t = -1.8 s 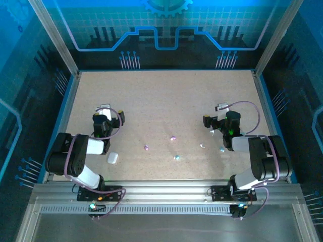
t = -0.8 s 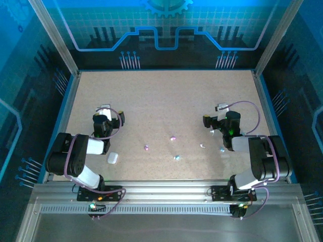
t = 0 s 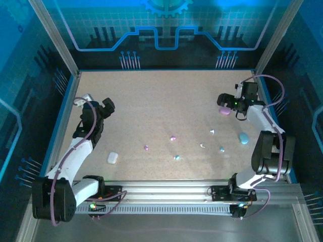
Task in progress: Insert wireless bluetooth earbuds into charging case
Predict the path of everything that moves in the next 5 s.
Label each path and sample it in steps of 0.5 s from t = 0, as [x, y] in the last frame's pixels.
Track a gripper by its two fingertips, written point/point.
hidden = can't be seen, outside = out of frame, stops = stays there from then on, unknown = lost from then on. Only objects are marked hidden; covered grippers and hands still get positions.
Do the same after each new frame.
pink earbud charging case: [225, 110] [225, 110] [225, 111] [223, 112] [222, 113] [220, 113] [208, 105] [187, 98] [180, 103] stops
robot's left gripper: [90, 111]/[106, 101] [120, 116]/[134, 110] [133, 113]/[148, 110] [131, 108]/[146, 106] [129, 109]/[145, 107] [129, 107]/[144, 105] [130, 106]/[145, 103] [150, 96]/[159, 95] [170, 98]/[177, 98] [175, 101]/[182, 101] [177, 100]/[179, 99]
robot's right gripper: [222, 98]/[237, 103] [220, 97]/[232, 102] [217, 100]/[228, 105] [216, 104]/[227, 109] [214, 111]/[225, 113] [217, 112]/[225, 112] [211, 101]/[217, 101] [181, 102]/[186, 96] [177, 105]/[180, 98] [177, 105]/[181, 98] [178, 104]/[184, 95]

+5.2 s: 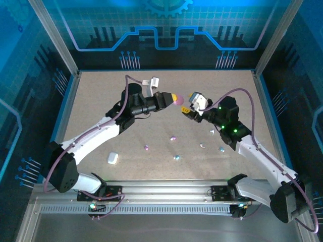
robot's left gripper: [174, 97]/[176, 96] [175, 94]/[176, 93] [175, 94]/[176, 93] [175, 94]/[176, 93] [170, 95]/[175, 96] [167, 98]/[173, 109] [170, 98]/[175, 109] [172, 100]/[175, 108] [173, 102]/[175, 108] [172, 102]/[174, 108] [172, 104]/[174, 110]
robot's right gripper: [183, 103]/[190, 94] [179, 101]/[184, 91] [179, 100]/[184, 91] [180, 99]/[183, 92] [177, 100]/[179, 93] [177, 104]/[177, 99] [177, 106]/[177, 101] [177, 106]/[176, 101] [177, 107]/[177, 100] [178, 104]/[178, 97] [177, 99]/[179, 92]

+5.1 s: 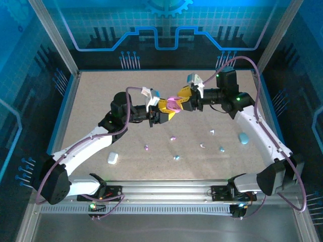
pink earbud charging case: [174, 104] [173, 105] [173, 106] [173, 106] [171, 106] [167, 105] [161, 103] [148, 99] [145, 101] [143, 102] [142, 103]
robot's left gripper: [172, 104]/[174, 110] [173, 105]/[175, 112] [173, 104]/[176, 115] [173, 104]/[176, 115] [173, 106]/[176, 114] [172, 107]/[175, 114] [160, 102]/[164, 108] [148, 99]/[154, 105] [145, 100]/[151, 106] [140, 102]/[146, 108] [142, 102]/[148, 108]
robot's right gripper: [176, 99]/[178, 93] [175, 98]/[175, 96] [174, 98]/[174, 96] [173, 98]/[174, 97] [173, 98]/[174, 97] [173, 99]/[175, 92] [196, 81]/[202, 80] [174, 129]/[180, 131] [163, 136]/[168, 138] [154, 140]/[160, 141] [167, 137]/[174, 139]

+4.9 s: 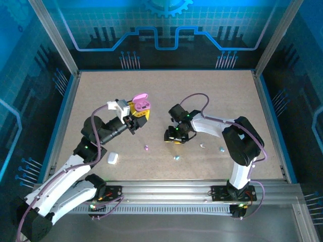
pink earbud charging case: [141, 103] [142, 102] [143, 102] [143, 102] [143, 102] [143, 102] [143, 102] [144, 102] [148, 101] [152, 101] [155, 103]
pink earbud: [173, 138] [173, 138] [173, 138] [172, 137] [171, 137] [171, 137] [172, 137] [173, 133] [177, 115] [176, 106] [177, 103]
robot's left gripper: [142, 102]/[148, 108] [143, 101]/[149, 108] [143, 101]/[149, 107] [143, 101]/[149, 107] [143, 101]/[149, 107] [143, 101]/[149, 107] [143, 101]/[149, 107] [143, 101]/[149, 107] [148, 101]/[154, 106] [152, 102]/[158, 107] [156, 103]/[162, 109]
robot's right gripper: [166, 138]/[173, 140] [168, 137]/[175, 139] [166, 134]/[172, 135] [166, 131]/[172, 132] [166, 132]/[171, 132] [167, 133]/[171, 133] [167, 134]/[171, 133] [167, 133]/[170, 132] [175, 106]/[176, 107] [174, 99]/[175, 101] [175, 96]/[176, 99]

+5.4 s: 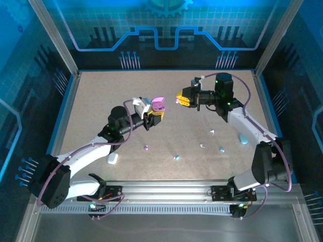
pink earbud charging case: [158, 104] [163, 103] [167, 102] [171, 101] stops
pink earbud: [178, 101] [176, 101] [174, 102] [173, 103] [171, 104] [172, 103] [174, 99] [173, 99] [171, 101] [169, 104] [169, 105]
robot's left gripper: [158, 104]/[163, 110] [162, 102]/[167, 108] [170, 102]/[175, 108] [173, 99]/[178, 106] stops
robot's right gripper: [177, 94]/[177, 96] [177, 94]/[177, 97] [172, 94]/[172, 96] [172, 96]/[173, 98] [171, 97]/[172, 98] [170, 94]/[171, 96] [174, 91]/[174, 93] [173, 92]/[173, 94] [170, 94]/[171, 95] [167, 96]/[168, 98] [166, 98]/[168, 99]

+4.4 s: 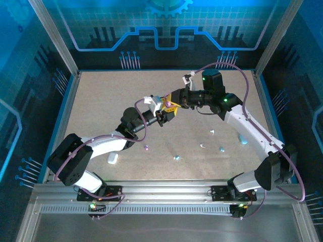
pink earbud charging case: [171, 101] [171, 101] [171, 102] [171, 102] [171, 102] [171, 102] [171, 102] [166, 101] [152, 97] [141, 97] [139, 97]
pink earbud: [169, 104] [169, 105] [170, 105] [169, 105] [169, 105] [169, 105] [169, 105] [164, 104] [149, 101] [138, 101] [137, 101]
robot's left gripper: [172, 99]/[177, 105] [172, 100]/[177, 106] [172, 100]/[177, 106] [173, 100]/[178, 107] [172, 100]/[177, 106] [173, 101]/[178, 107] [173, 100]/[178, 106] [168, 98]/[174, 105] [152, 95]/[159, 102] [138, 94]/[146, 101] [138, 95]/[146, 103]
robot's right gripper: [167, 96]/[169, 98] [166, 97]/[168, 98] [168, 98]/[170, 99] [167, 97]/[169, 98] [166, 97]/[168, 98] [167, 97]/[170, 98] [168, 98]/[172, 99] [185, 90]/[190, 91] [180, 113]/[184, 115] [149, 137]/[155, 137] [142, 147]/[149, 144]

